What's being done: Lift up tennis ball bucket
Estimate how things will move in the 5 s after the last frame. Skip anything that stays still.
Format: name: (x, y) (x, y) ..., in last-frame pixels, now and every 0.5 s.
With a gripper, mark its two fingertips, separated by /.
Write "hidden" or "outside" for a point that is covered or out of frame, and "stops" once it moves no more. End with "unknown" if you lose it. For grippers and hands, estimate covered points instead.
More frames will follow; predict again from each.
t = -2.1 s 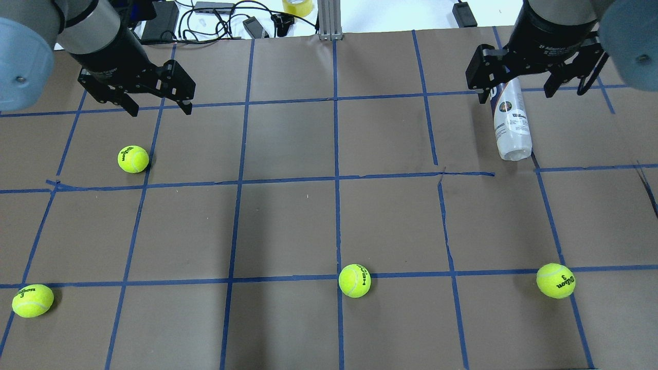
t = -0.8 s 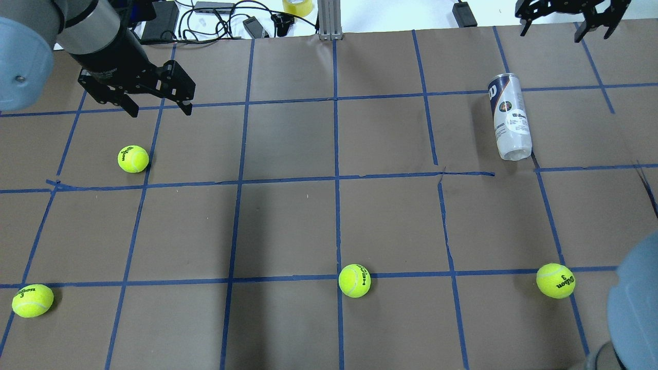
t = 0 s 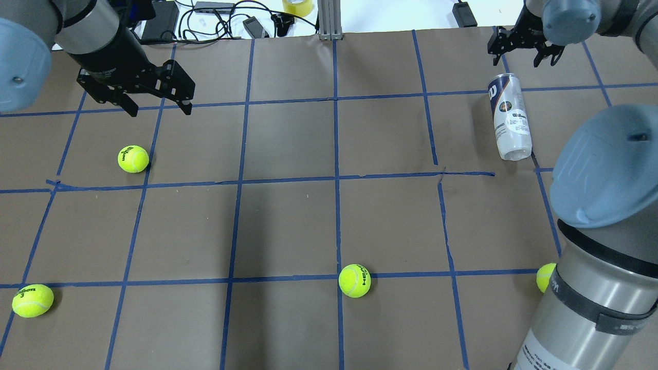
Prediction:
white and blue tennis ball can: (510, 117) (510, 117) (509, 117) (507, 114) (473, 103) (410, 100) (370, 105) (333, 111) (328, 124) (325, 134) (321, 140)
robot's left gripper: (138, 113)/(188, 111) (138, 113)/(188, 111) (138, 113)/(188, 110) (138, 113)/(188, 111) (136, 113)/(186, 111) (135, 112)/(186, 110) (133, 111)/(183, 109) (130, 110)/(180, 108) (127, 110)/(178, 108) stops
robot's right gripper: (497, 63)/(535, 64) (490, 82)/(525, 82) (487, 87)/(521, 87) (488, 86)/(517, 86) (450, 67)/(480, 63) (353, 86)/(376, 67) (298, 119)/(303, 90) (298, 135)/(296, 106) (293, 146)/(292, 118) (289, 149)/(290, 122) (284, 149)/(287, 115)

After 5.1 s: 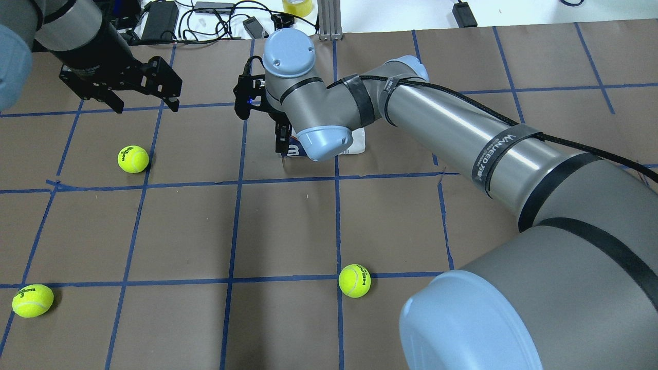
white and blue tennis ball can: (320, 142) (320, 142) (320, 142) (320, 142) (320, 142) (320, 142) (320, 142) (321, 142) (324, 140) (324, 133) (298, 91)
robot's left gripper: (124, 109)/(175, 107) (124, 110)/(175, 108) (117, 113)/(168, 110) (125, 119)/(171, 113) (187, 123)/(222, 113) (222, 125)/(250, 112) (256, 134)/(281, 121) (273, 142)/(296, 128) (292, 143)/(306, 133) (296, 127)/(299, 124) (286, 62)/(287, 60)
robot's right gripper: (284, 144)/(287, 110) (328, 107)/(339, 73) (414, 75)/(444, 48) (454, 72)/(502, 56) (472, 63)/(530, 57) (471, 70)/(530, 66) stops

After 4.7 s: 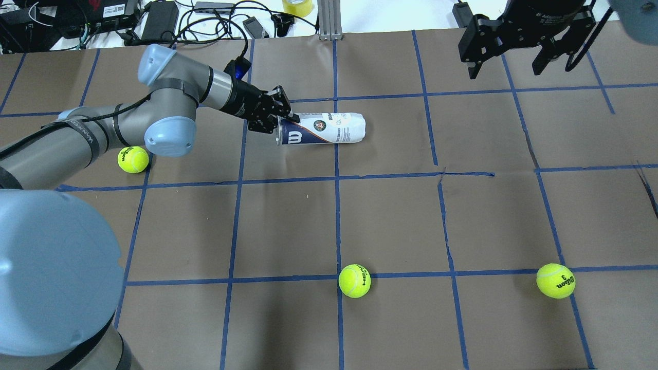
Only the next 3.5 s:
white and blue tennis ball can: (321, 128) (284, 75) (271, 95) (275, 116) (283, 116) stops
robot's left gripper: (293, 100)/(296, 97) (277, 52)/(278, 50) (275, 78)/(277, 78) (283, 99)/(285, 99) (281, 103)/(299, 104) (264, 78)/(307, 78) (194, 57)/(243, 54) (146, 81)/(199, 81)

